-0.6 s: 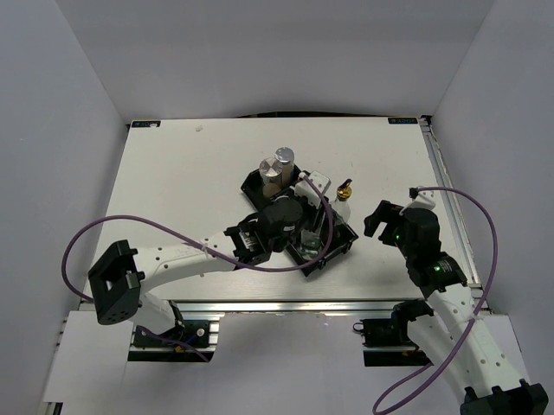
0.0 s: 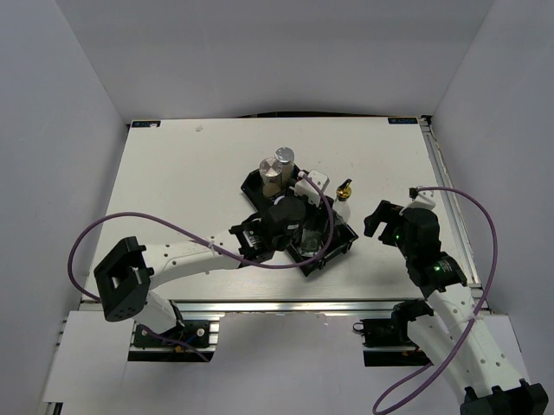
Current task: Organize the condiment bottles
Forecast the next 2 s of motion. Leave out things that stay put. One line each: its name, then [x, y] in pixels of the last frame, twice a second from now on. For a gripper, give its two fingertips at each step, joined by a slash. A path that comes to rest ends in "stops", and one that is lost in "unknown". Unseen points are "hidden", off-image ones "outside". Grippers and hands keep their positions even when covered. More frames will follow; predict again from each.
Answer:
robot's left gripper: [310, 194]/[331, 206] [307, 192]/[335, 206] [285, 201]/[314, 214] [154, 176]/[183, 160] [127, 189]/[148, 168]
robot's right gripper: [366, 219]/[393, 225] [366, 219]/[393, 225] [366, 220]/[393, 227] [378, 214]/[406, 223] [393, 198]/[421, 211]

